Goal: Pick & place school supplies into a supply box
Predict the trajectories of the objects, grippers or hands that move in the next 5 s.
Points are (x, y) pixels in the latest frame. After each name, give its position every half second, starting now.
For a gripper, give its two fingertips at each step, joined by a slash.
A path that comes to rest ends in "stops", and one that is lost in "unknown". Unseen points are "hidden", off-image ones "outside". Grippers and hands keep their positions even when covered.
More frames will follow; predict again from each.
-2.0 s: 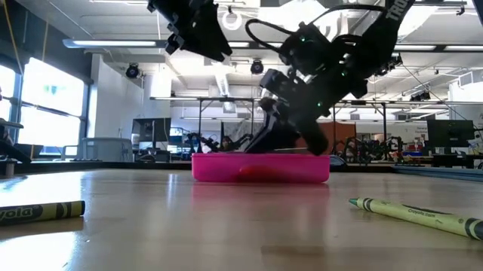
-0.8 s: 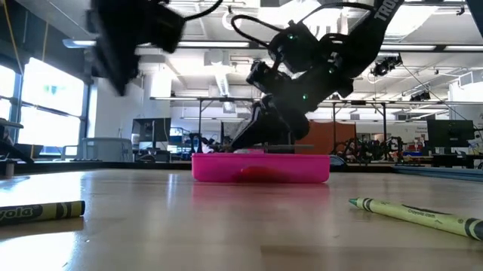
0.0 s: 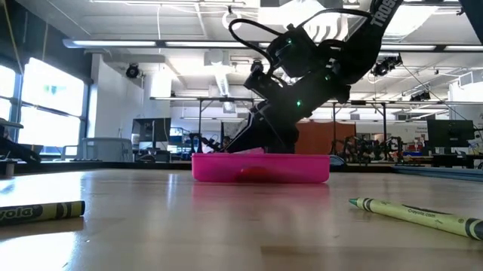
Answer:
dark colored pencil: hidden hidden hidden hidden (34, 189) (58, 187) (68, 186) (72, 185) (72, 185) (72, 185) (66, 164)
robot's left gripper: outside outside outside outside outside (74, 183)/(82, 184) (103, 178)/(116, 180) (111, 198)/(124, 200) (124, 194)/(135, 193) (125, 197)/(131, 198) (123, 161)/(123, 161)
robot's right gripper: (228, 150)/(228, 148) (228, 151)/(228, 149) (227, 150)/(227, 149) (227, 150)/(227, 149) (227, 149)/(227, 149) (224, 145)/(223, 145) (215, 130)/(213, 130) (215, 127)/(212, 128) (209, 103)/(206, 105) (201, 79)/(198, 83) (210, 47)/(203, 54)

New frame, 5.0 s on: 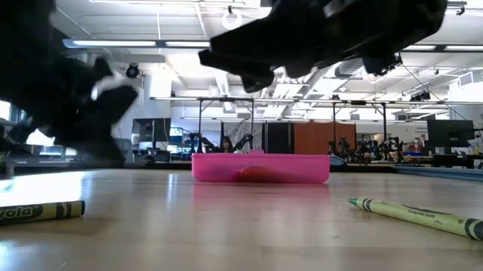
dark colored pencil: (66, 164) (68, 178) (68, 177) (68, 177) (68, 177) (68, 177) (68, 177) (68, 177) (68, 177) (68, 175) (67, 170)
robot's left gripper: (123, 161)/(123, 161) (193, 99)/(193, 99) (155, 95)/(159, 96) (108, 110)/(110, 109) (90, 145)/(91, 144) (98, 137)/(99, 137) (98, 138)/(100, 138) (112, 149)/(114, 149) (132, 169)/(133, 171) (131, 191)/(134, 195) (122, 196)/(123, 196)
robot's right gripper: (210, 47)/(203, 54) (262, 64)/(245, 74) (282, 109)/(265, 116) (266, 111)/(252, 118) (255, 108)/(243, 114) (254, 108)/(242, 113) (236, 95)/(227, 101) (236, 90)/(227, 97) (231, 80)/(222, 87) (232, 80)/(223, 87) (241, 75)/(229, 84)

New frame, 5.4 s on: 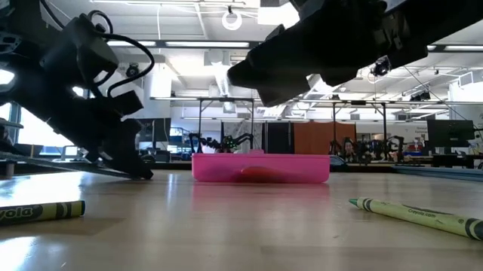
dark colored pencil: (66, 166) (69, 171) (71, 176) (73, 178) (74, 178) stops
robot's left gripper: (143, 184)/(144, 185) (158, 173)/(159, 173) (143, 155)/(145, 154) (96, 158)/(96, 157) (86, 169)/(85, 167) (85, 183)/(84, 183) (91, 178)/(91, 180) (98, 172)/(98, 172) (114, 152)/(115, 153) (125, 171)/(131, 174) (120, 187)/(125, 191)
robot's right gripper: (248, 65)/(235, 74) (248, 66)/(235, 76) (250, 68)/(236, 78) (228, 70)/(219, 78) (224, 59)/(215, 68) stops

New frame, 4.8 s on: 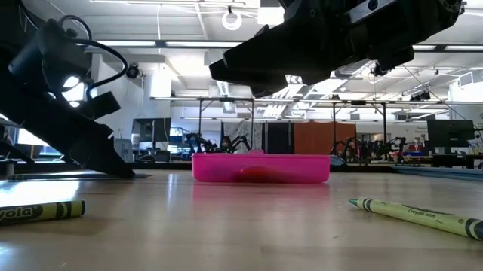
dark colored pencil: (78, 177) (77, 177) (99, 156) (149, 122) (235, 120) (248, 137) hidden hidden hidden hidden hidden
green crayon: (421, 216) (421, 216) (421, 216) (421, 216) (421, 216) (421, 216) (421, 216) (421, 216) (417, 216) (389, 212) (361, 208)
robot's left gripper: (122, 181)/(127, 184) (117, 190)/(119, 191) (131, 179)/(133, 179) (206, 105)/(207, 104) (279, 122)/(280, 122) (287, 156)/(290, 156) (289, 116)/(295, 116) (243, 26)/(245, 19) (222, 10)/outside stops
robot's right gripper: (224, 62)/(216, 69) (232, 55)/(220, 63) (231, 41)/(219, 51) (272, 72)/(254, 82) (337, 144)/(320, 147) (343, 140)/(327, 142) (345, 140)/(328, 142) (414, 135)/(378, 130) (474, 185)/(424, 174) (410, 228)/(376, 216) (365, 226)/(347, 222)

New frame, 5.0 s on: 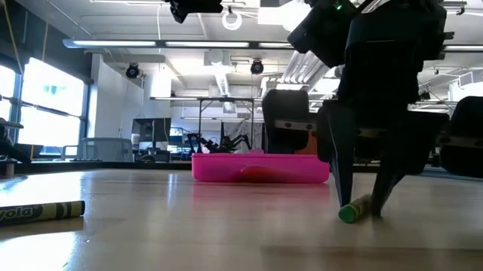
green crayon: (359, 208) (296, 149) hidden hidden hidden hidden hidden hidden hidden hidden hidden
dark crayon with yellow wrapper: (33, 213) (33, 213) (33, 213) (33, 213) (33, 213) (33, 213) (33, 213) hidden (32, 156) (137, 143) (239, 139)
robot's left gripper: (222, 11)/(221, 1) (218, 18)/(217, 7) (219, 16)/(219, 5) (219, 10)/outside outside outside outside outside outside outside outside
robot's right gripper: (363, 231)/(347, 227) (334, 200)/(332, 199) (250, 115)/(250, 115) (246, 154)/(245, 152) (236, 145)/(235, 144) (195, 52)/(186, 54) outside outside outside (168, 139)/(167, 139) (247, 122)/(247, 122)

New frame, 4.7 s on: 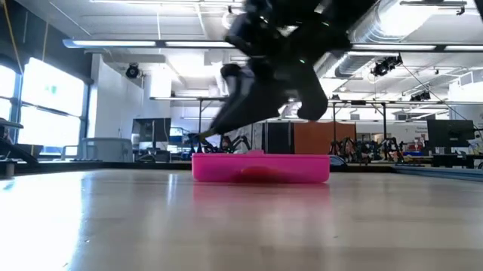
dark crayon with yellow wrapper: (207, 134) (260, 142) hidden hidden hidden hidden hidden hidden hidden hidden hidden
robot's right gripper: (214, 133)/(212, 132) (257, 141)/(257, 141) (245, 136)/(244, 135) (378, 78)/(354, 78) outside outside outside (372, 134)/(370, 133) (251, 119)/(251, 118) (254, 146)/(254, 146) (254, 146)/(255, 144)

